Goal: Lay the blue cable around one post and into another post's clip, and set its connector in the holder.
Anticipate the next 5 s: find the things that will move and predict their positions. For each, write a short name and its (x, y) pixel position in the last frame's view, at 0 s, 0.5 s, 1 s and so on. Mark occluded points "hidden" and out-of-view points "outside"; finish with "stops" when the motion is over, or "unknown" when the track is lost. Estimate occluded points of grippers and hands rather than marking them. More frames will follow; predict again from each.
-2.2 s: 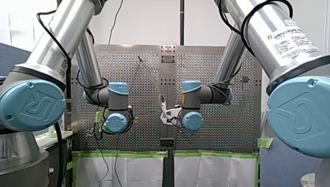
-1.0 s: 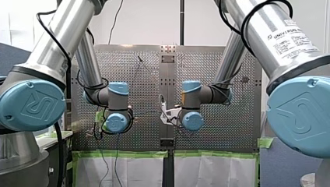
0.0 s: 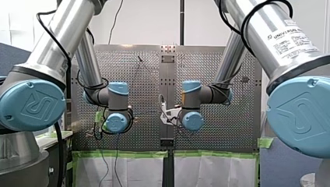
robot's left gripper: (130, 114) (130, 114) (130, 114) (130, 114) (130, 114) (130, 114) (130, 114) (130, 114) (129, 114) (127, 120) (129, 117)
robot's right gripper: (179, 111) (179, 111) (179, 111) (179, 111) (179, 111) (179, 111) (179, 111) (180, 115) (180, 116) (180, 116) (177, 118)

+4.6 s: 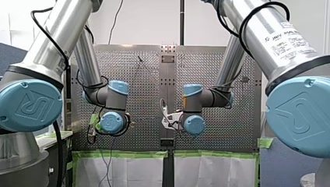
blue cable: (120, 142) (121, 136) (123, 129) (125, 119) (125, 110) (122, 106) (120, 105) (125, 106) (129, 108) (130, 111) (132, 112)
robot's left gripper: (127, 121) (129, 115) (126, 105) (130, 84) (127, 64) (123, 53) (119, 57) (122, 53) (124, 48) (124, 57) (125, 63)
robot's right gripper: (180, 116) (176, 116) (175, 98) (175, 74) (175, 46) (176, 39) (176, 45) (179, 35) (180, 43) (186, 59) (191, 69)

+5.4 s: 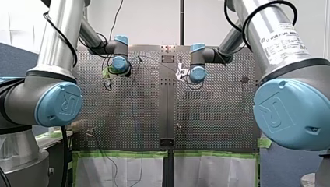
blue cable: (134, 114) (142, 110) (146, 110) (151, 111) (154, 112) (154, 110) (154, 108) (157, 108) (160, 108) (159, 109) (156, 112)
robot's right gripper: (193, 79) (198, 103) (206, 115) (211, 137) (222, 158) (231, 163) (233, 171) (231, 178) outside outside outside

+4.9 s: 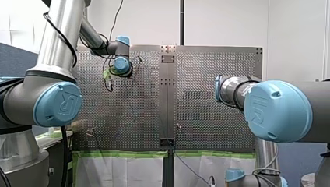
robot's right gripper: outside (227, 182) (225, 165) (232, 152) (227, 130) (226, 119) (225, 124) stops

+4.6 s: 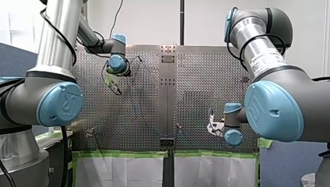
robot's left gripper: (127, 73) (131, 73) (131, 67) (131, 70) (129, 68) (123, 65) (120, 67) (122, 64) (123, 66) (130, 64) (127, 64)

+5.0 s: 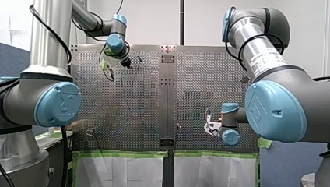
robot's left gripper: (127, 64) (124, 60) (119, 42) (120, 31) (122, 28) (119, 34) (119, 34) (125, 34) stops

